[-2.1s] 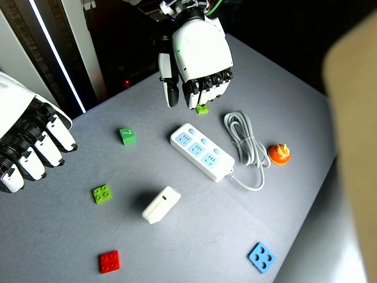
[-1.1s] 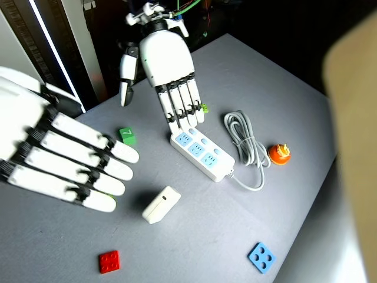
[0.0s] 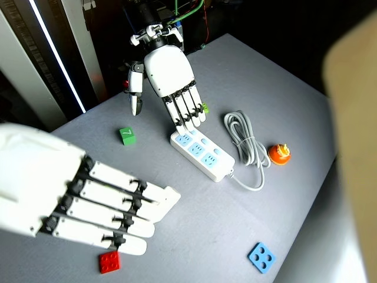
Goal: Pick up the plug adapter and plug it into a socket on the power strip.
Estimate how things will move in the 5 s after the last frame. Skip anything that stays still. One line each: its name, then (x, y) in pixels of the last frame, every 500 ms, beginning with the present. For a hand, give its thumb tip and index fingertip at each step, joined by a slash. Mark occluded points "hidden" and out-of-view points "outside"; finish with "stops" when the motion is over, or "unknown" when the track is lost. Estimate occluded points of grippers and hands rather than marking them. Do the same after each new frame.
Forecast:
white plug adapter: (161, 205) (161, 205) (161, 205) (161, 205) (161, 205) (161, 205) (161, 205) (161, 205) (159, 205) (157, 204) (153, 194)
left robot hand: (94, 174)/(164, 198) (111, 163)/(169, 199) (124, 176)/(182, 211) (141, 183)/(197, 218) (149, 189)/(200, 221) (155, 190)/(205, 216) (157, 189)/(206, 212) (155, 193)/(197, 212) (153, 196)/(181, 211) (151, 195)/(172, 208) (145, 185)/(168, 199)
right robot hand: (135, 114)/(182, 134) (131, 116)/(178, 138) (128, 118)/(173, 142) (127, 118)/(173, 141) (127, 117)/(175, 138) (127, 119)/(175, 139) stops

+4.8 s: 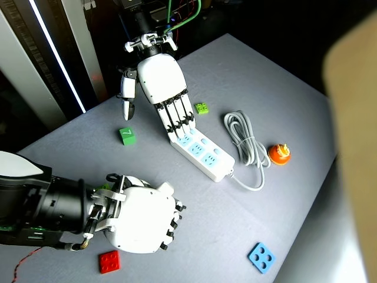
white plug adapter: (156, 202) (150, 187) (148, 171) (156, 162) (171, 165) (184, 172) (192, 163) (200, 157) (207, 159) (209, 158) (212, 157)
left robot hand: (149, 193)/(171, 206) (142, 177)/(166, 191) (138, 162)/(164, 174) (146, 154)/(171, 160) (162, 153)/(189, 155) (175, 160)/(203, 159) (184, 154)/(209, 154) (193, 149)/(217, 150) (200, 152)/(224, 153) (203, 151)/(226, 153) (205, 149)/(228, 152)

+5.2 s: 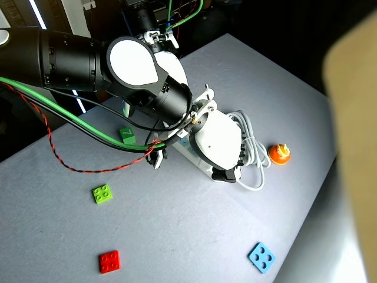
left robot hand: (206, 147)/(229, 149) (204, 149)/(227, 151) (203, 151)/(226, 153) (203, 151)/(226, 153) (204, 151)/(227, 153) (205, 150)/(229, 152) (204, 150)/(231, 153) (203, 149)/(233, 153) (202, 146)/(244, 153) (194, 140)/(247, 152) (180, 130)/(240, 147)
right robot hand: (127, 117)/(173, 140) (127, 117)/(173, 140) (128, 117)/(174, 140) (128, 117)/(174, 140) (127, 116)/(174, 139) (127, 116)/(174, 139) (128, 116)/(174, 139) (128, 116)/(174, 139) (128, 116)/(174, 139) (130, 115)/(177, 137) (133, 114)/(181, 135)

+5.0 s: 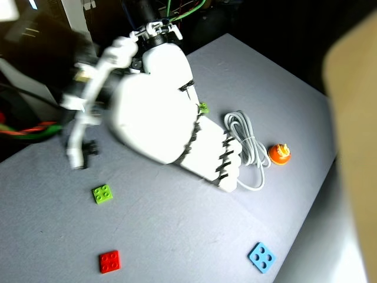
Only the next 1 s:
left robot hand: (180, 130)/(240, 147) (115, 138)/(178, 166) (101, 136)/(153, 157)
right robot hand: (133, 114)/(181, 135) (150, 114)/(200, 132) (168, 114)/(220, 129)

